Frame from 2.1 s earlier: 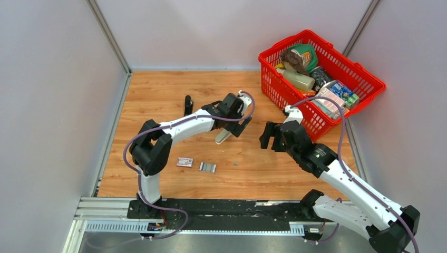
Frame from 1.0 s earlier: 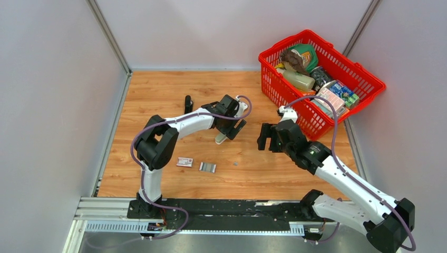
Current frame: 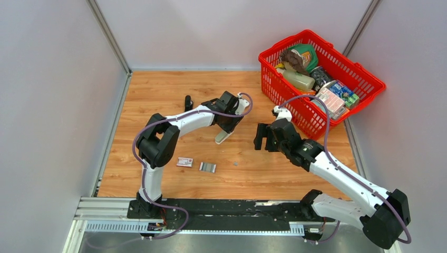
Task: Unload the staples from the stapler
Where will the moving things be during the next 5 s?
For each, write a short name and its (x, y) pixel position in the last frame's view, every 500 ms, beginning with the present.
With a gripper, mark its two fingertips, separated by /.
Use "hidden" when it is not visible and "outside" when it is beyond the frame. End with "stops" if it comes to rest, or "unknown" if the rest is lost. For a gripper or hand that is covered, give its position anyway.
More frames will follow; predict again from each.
grey-green and white stapler: (225, 136) (226, 136) (229, 147) (227, 160) (225, 166) (224, 166) (224, 167) (222, 167) (222, 164) (223, 159) (226, 155)
robot's left gripper: (228, 127)/(233, 131) (230, 128)/(232, 130) (237, 135)/(238, 138) (233, 152)/(233, 155) (232, 155)/(232, 159) (232, 156)/(231, 159) (232, 156)/(231, 160) (231, 156)/(230, 160) (228, 147)/(228, 152) (229, 143)/(230, 147) (229, 140)/(230, 144)
robot's right gripper: (254, 141)/(273, 141) (253, 142)/(271, 141) (249, 143)/(262, 138) (241, 150)/(248, 140) (235, 161)/(238, 151) (232, 161)/(234, 154) (231, 161)/(231, 159) (232, 165)/(232, 164) (235, 173)/(235, 172) (236, 169)/(239, 163) (241, 152)/(244, 147)

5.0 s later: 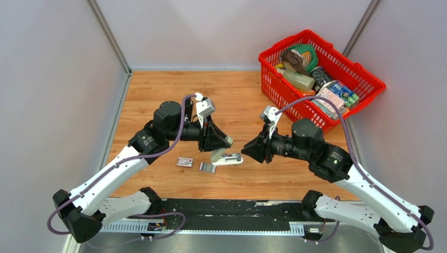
grey-green and white stapler: (226, 154) (226, 148) (224, 144) (220, 144) (216, 142) (211, 139) (211, 138) (240, 133) (244, 133) stops
robot's left gripper: (229, 140)/(230, 144) (229, 133)/(231, 136) (226, 127)/(229, 129) (224, 125)/(228, 126) (223, 121)/(227, 122) (223, 113)/(227, 114) (223, 112)/(227, 113) (221, 109)/(221, 109) (220, 111)/(222, 112) (221, 124)/(227, 126) (209, 131)/(216, 133)
robot's right gripper: (241, 151)/(243, 147) (233, 139)/(233, 139) (227, 143)/(227, 143) (220, 146)/(220, 146) (216, 147)/(216, 147) (213, 148)/(213, 148) (214, 148)/(214, 148) (228, 143)/(228, 143) (241, 145)/(249, 141) (241, 135)/(259, 132) (231, 130)/(250, 128)

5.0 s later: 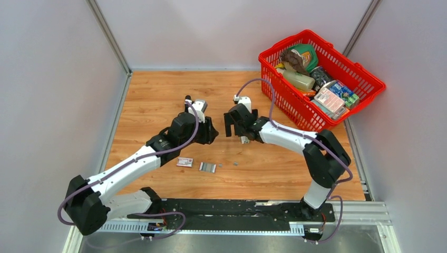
grey-green and white stapler: (244, 133) (244, 133) (244, 133) (243, 133) (243, 133) (251, 131) (256, 134) stops
robot's left gripper: (210, 131)/(217, 132) (206, 135)/(214, 137) (208, 139)/(215, 141) (209, 141)/(216, 144) (209, 142)/(216, 145) (209, 142)/(216, 144) (207, 141)/(214, 143) (206, 142)/(213, 144) (206, 143)/(213, 145) (215, 138)/(223, 141) (238, 129)/(247, 130)
robot's right gripper: (230, 130)/(249, 127) (234, 127)/(252, 126) (234, 126)/(252, 126) (236, 127)/(248, 127) (239, 126)/(244, 126) (248, 122)/(254, 121) (258, 129)/(262, 127) (249, 128)/(260, 124) (243, 130)/(258, 125) (250, 126)/(270, 124) (263, 139)/(284, 139)

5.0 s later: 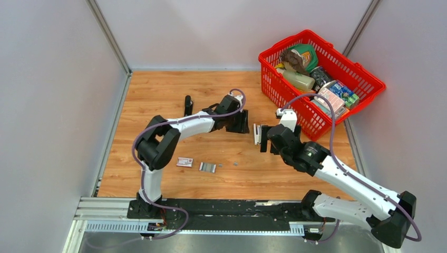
grey-green and white stapler: (258, 135) (258, 135) (259, 135) (255, 137) (248, 141) (244, 141) (240, 141) (238, 140) (237, 140) (233, 137) (220, 128)
robot's left gripper: (240, 131)/(249, 131) (250, 125)/(260, 126) (248, 129)/(258, 130) (252, 129)/(253, 129) (247, 134)/(247, 134) (242, 134)/(242, 134) (239, 134)/(239, 134) (238, 132)/(238, 132) (237, 134)/(237, 134) (229, 135)/(234, 137) (211, 131)/(217, 132)
robot's right gripper: (264, 141)/(285, 141) (265, 147)/(286, 147) (265, 148)/(285, 147) (265, 149)/(285, 148) (262, 151)/(282, 149) (249, 145)/(268, 145) (242, 140)/(259, 142) (239, 137)/(251, 140) (239, 136)/(244, 137) (237, 135)/(242, 137) (222, 125)/(228, 125)

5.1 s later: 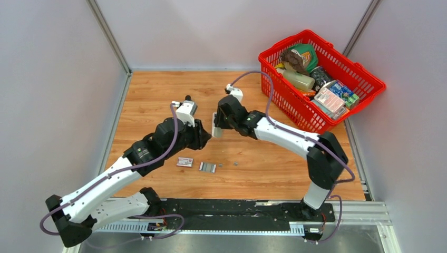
grey-green and white stapler: (217, 126) (206, 121) stops
robot's left gripper: (204, 133)/(210, 135) (185, 143)/(191, 145) (184, 148)/(190, 149) (186, 149)/(191, 150) (184, 151)/(190, 152) (189, 150)/(195, 151) (195, 152)/(201, 153) stops
robot's right gripper: (216, 120)/(221, 121) (205, 117)/(211, 117) (205, 113)/(210, 114) (202, 113)/(213, 114) (214, 117)/(228, 118) (230, 149)/(244, 142) (226, 168)/(235, 156) (227, 170)/(234, 158) (230, 168)/(237, 159) stops

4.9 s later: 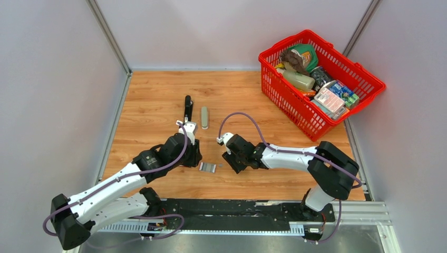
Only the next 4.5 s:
robot's left gripper: (195, 155)/(201, 156) (195, 154)/(201, 156) (195, 155)/(201, 156) (195, 155)/(200, 156) (189, 155)/(195, 156) (184, 158)/(190, 159) stops
robot's right gripper: (233, 167)/(238, 162) (232, 166)/(237, 161) (233, 165)/(236, 162) (233, 165)/(235, 164) (224, 168)/(226, 167) (206, 164)/(208, 163) (205, 165)/(207, 164) (206, 165)/(208, 164) (206, 166)/(209, 164) (209, 163)/(213, 162)

